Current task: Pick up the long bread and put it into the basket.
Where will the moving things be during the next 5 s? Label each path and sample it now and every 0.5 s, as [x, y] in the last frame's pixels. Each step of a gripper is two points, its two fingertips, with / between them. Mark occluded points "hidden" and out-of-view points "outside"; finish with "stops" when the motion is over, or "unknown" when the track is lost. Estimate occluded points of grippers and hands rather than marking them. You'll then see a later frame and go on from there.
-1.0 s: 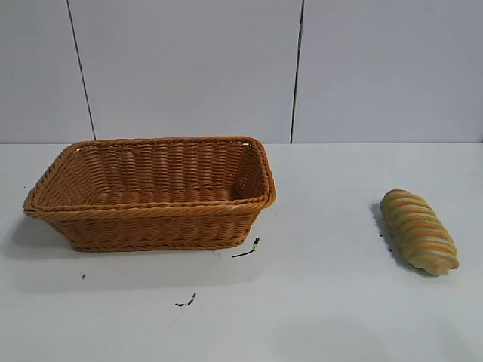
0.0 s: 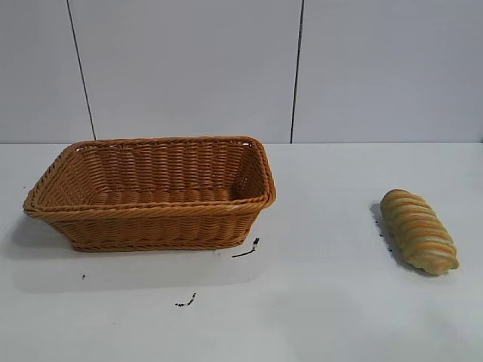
long striped bread: [419, 231] [419, 231] [419, 231] [419, 231] [419, 231] [419, 214] [416, 96] [317, 78] [255, 107] [201, 139] [148, 171]
black robot gripper: outside outside [435, 166]/[479, 165] [388, 200]/[463, 198] [383, 234]/[449, 231] [407, 209]/[429, 205] [400, 95]/[425, 88] [305, 81]/[321, 73] [246, 113]/[260, 103] [193, 148]/[207, 136] [144, 180]/[158, 167]

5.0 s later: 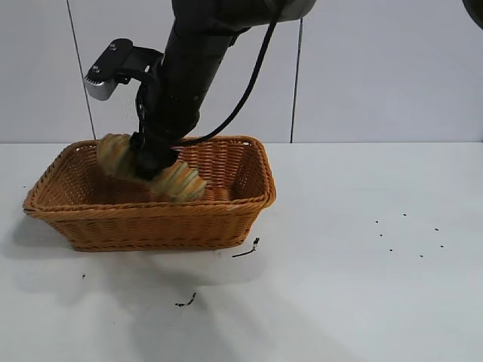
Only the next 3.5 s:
long striped bread: [150, 168] [128, 210] stops
black robot gripper: [145, 179]/[158, 167] [140, 181]/[161, 167] [162, 112]/[220, 94] [285, 90]/[345, 83] [379, 81]/[445, 78] [420, 64]/[477, 63] outside outside

